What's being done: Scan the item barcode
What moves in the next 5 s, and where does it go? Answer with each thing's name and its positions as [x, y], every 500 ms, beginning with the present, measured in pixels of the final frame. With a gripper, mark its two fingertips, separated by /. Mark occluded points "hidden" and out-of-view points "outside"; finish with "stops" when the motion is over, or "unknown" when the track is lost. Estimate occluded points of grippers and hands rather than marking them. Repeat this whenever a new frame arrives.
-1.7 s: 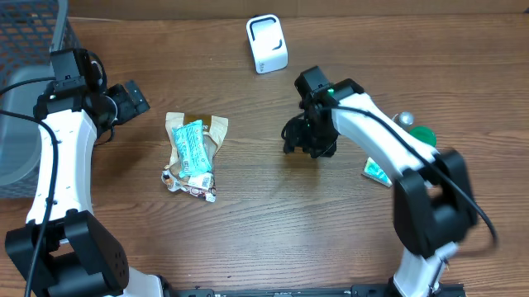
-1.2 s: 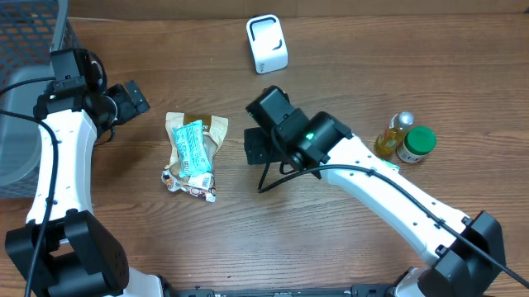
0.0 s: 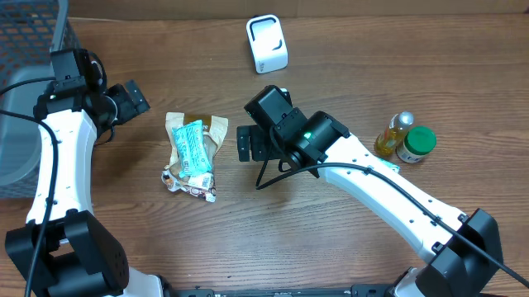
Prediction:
teal snack packet: [191, 148] [191, 148] [191, 148] [191, 148] [192, 148] [192, 148] [197, 145] [208, 137] [234, 136] [266, 146] [269, 151]
robot's right gripper: [244, 144]/[285, 140] [244, 144]/[285, 140] [231, 131]/[270, 127] [211, 131]/[229, 129] [199, 147]/[213, 144] [197, 150]/[210, 147] [199, 152]/[209, 150] [203, 150]/[203, 150] [256, 137]/[256, 137] [276, 151]/[276, 151] [277, 154]/[277, 154]

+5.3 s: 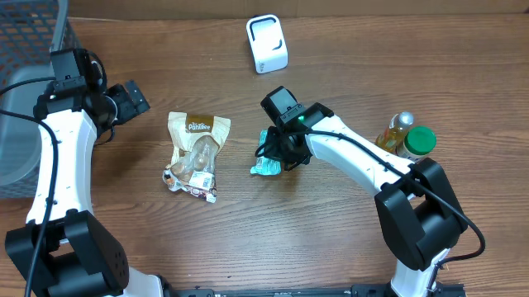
robot's left gripper: [108, 123]/[143, 102] [108, 123]/[142, 102] [108, 123]/[142, 102] [108, 123]/[143, 102] [108, 123]/[143, 102] [108, 123]/[143, 102] [104, 119]/[139, 98] [106, 120]/[140, 98] [160, 112]/[160, 112] [216, 125]/[217, 125] [224, 127]/[228, 127]
robot's right gripper: [278, 155]/[278, 155] [280, 159]/[281, 159] [274, 157]/[287, 160] [264, 153]/[295, 161] [269, 140]/[302, 149] [271, 137]/[306, 146] [271, 134]/[307, 144] [273, 135]/[308, 144] [275, 135]/[310, 145] [281, 136]/[317, 146] [295, 138]/[313, 144]

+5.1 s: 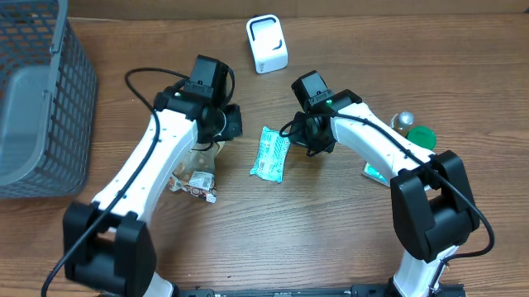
robot's left gripper: [229, 130]/[230, 130] [265, 158]/[265, 158] [263, 158]/[263, 158] [261, 160]/[261, 160] [247, 165]/[247, 165] [248, 155]/[248, 155] [248, 155]/[248, 155] [247, 148]/[247, 148] [246, 143]/[249, 143] [257, 134]/[257, 134] [272, 134]/[272, 134]
robot's right gripper: [302, 142]/[304, 142] [289, 139]/[289, 139] [286, 146]/[286, 146] [286, 146]/[286, 146] [286, 146]/[286, 146] [286, 146]/[286, 146] [285, 146]/[288, 146] [283, 146]/[284, 146] [285, 153]/[287, 154] [281, 163]/[281, 163] [277, 168]/[277, 168]

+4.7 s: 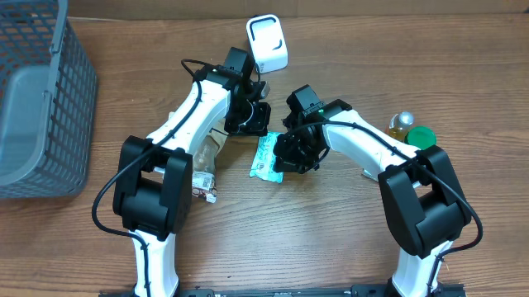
robot's left gripper: [265, 133]/[266, 133] [273, 141]/[273, 141] [273, 139]/[273, 139] [247, 127]/[247, 127] [235, 137]/[235, 137] [233, 137]/[234, 137] [238, 149]/[239, 149] [232, 149]/[237, 149] [231, 149]/[238, 149] [232, 148]/[238, 148] [245, 157]/[248, 158]
robot's right gripper: [277, 169]/[277, 169] [277, 167]/[277, 167] [282, 176]/[282, 176] [283, 176]/[283, 176] [279, 175]/[285, 177] [284, 125]/[309, 134] [291, 125]/[319, 132] [291, 125]/[319, 132] [291, 128]/[319, 135] [291, 129]/[318, 135] [287, 131]/[314, 137]

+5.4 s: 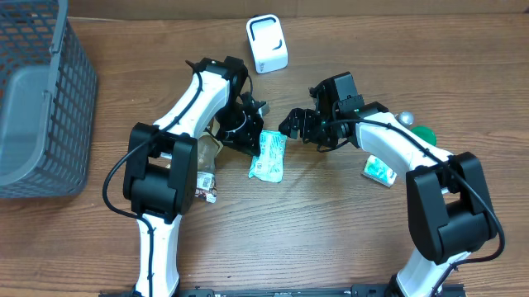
robot's left gripper: [255, 154]/[258, 154] [253, 165]/[256, 166] [252, 165]/[255, 165] [251, 165]/[255, 165] [253, 164]/[253, 164] [227, 126]/[227, 126] [140, 113]/[149, 109] [120, 123]/[158, 106] stops
robot's right gripper: [282, 129]/[308, 135] [275, 134]/[292, 139] [274, 136]/[287, 140] [271, 142]/[278, 144] [273, 144]/[276, 145] stops

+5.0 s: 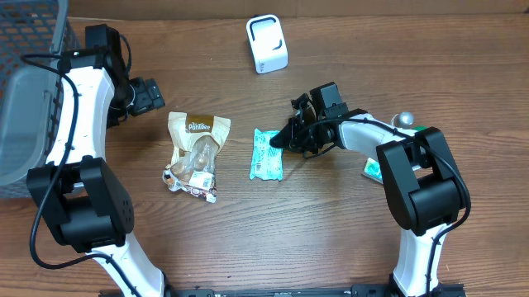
teal snack packet: [266, 154] [266, 154] [266, 154] [266, 154] [269, 146] [275, 133] [284, 81] [266, 18] hidden [258, 10] [253, 14]
robot's right gripper: [275, 144]/[275, 144] [275, 144]/[275, 144] [275, 145]/[275, 145] [273, 144]/[278, 145] [276, 145]/[276, 145] [284, 124]/[284, 124] [295, 64]/[295, 64] [269, 9]/[269, 9] [264, 4]/[264, 4] [262, 1]/[262, 1] [259, 14]/[259, 14]

